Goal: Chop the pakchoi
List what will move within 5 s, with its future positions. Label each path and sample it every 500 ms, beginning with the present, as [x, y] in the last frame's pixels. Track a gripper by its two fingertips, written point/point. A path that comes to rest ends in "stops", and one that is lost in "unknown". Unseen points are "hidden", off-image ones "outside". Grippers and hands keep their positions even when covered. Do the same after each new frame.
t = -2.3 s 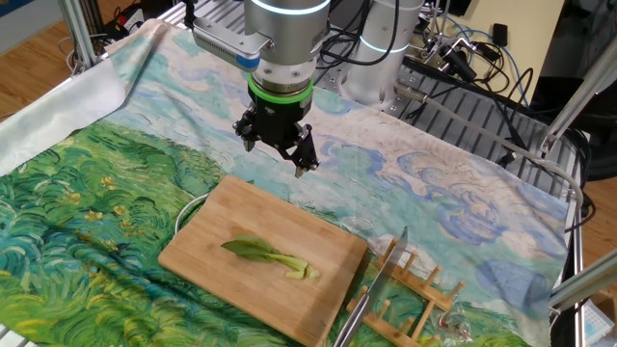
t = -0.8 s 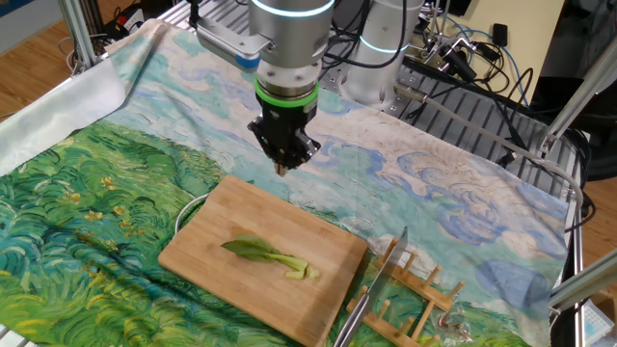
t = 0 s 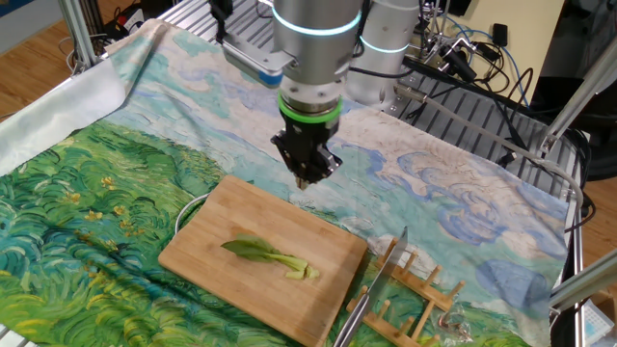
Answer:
gripper: [306, 185]/[306, 185] [320, 191]/[320, 191] [334, 202]/[334, 202] [342, 213]/[342, 213] [345, 221]/[345, 221] [345, 222]/[345, 222] [345, 221]/[345, 221] [347, 221]/[347, 221] [370, 231]/[370, 231] [391, 246]/[386, 243] [399, 263]/[375, 247]

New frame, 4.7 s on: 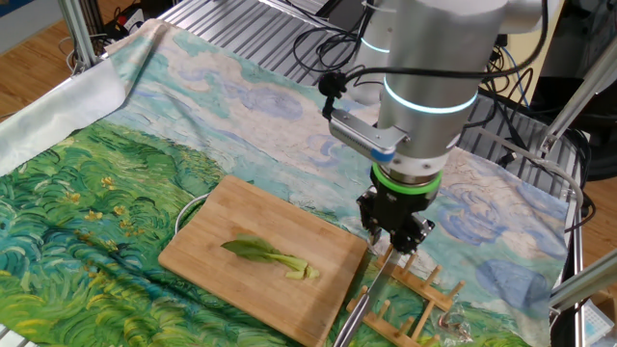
gripper: [395, 254]/[384, 246] [399, 276]/[370, 256] [395, 285]/[367, 266] [390, 289]/[371, 276] [390, 296]/[371, 284] [390, 297]/[372, 285] [386, 295]/[376, 288] [390, 297]/[372, 284] [390, 297]/[372, 284] [388, 301]/[373, 290] [385, 297]/[376, 291]

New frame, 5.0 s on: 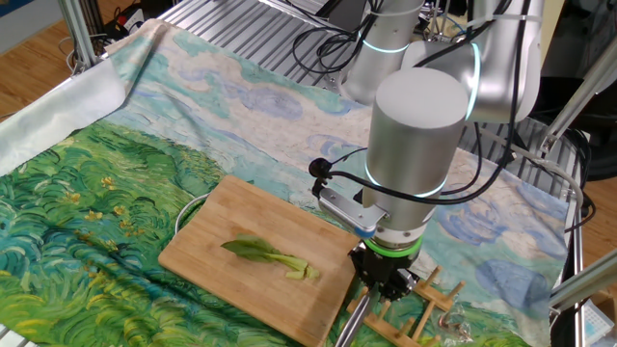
steel kitchen knife: [371, 292] [372, 292] [372, 292] [374, 287] [375, 281] [374, 270] [356, 266] [325, 268] [302, 267] [296, 269] [290, 271]
gripper: [385, 297]/[376, 291] [383, 295]/[382, 294] [385, 294]/[384, 294] [386, 284]/[385, 283] [388, 274]/[388, 273] [383, 260]/[382, 260] [364, 259]/[363, 258] [330, 259]/[329, 259] [312, 259]/[311, 258] [305, 259]/[304, 258] [299, 267]/[298, 267]

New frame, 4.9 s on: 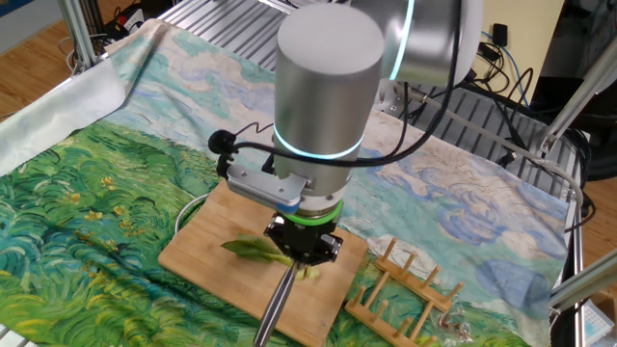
steel kitchen knife: [292, 270] [285, 274] [284, 279] stops
gripper: [302, 265]/[301, 264] [294, 269]/[293, 268] [294, 275]/[293, 275] stops

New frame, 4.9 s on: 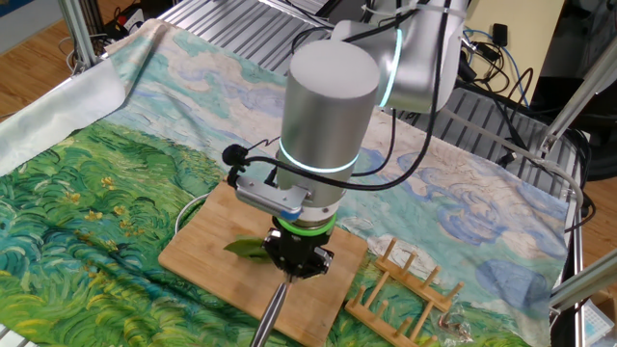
gripper: [295, 279]/[295, 279] [297, 279]/[296, 279] [297, 280]/[296, 279] [297, 280]/[297, 280] [299, 291]/[298, 291] [303, 284]/[302, 284] stops

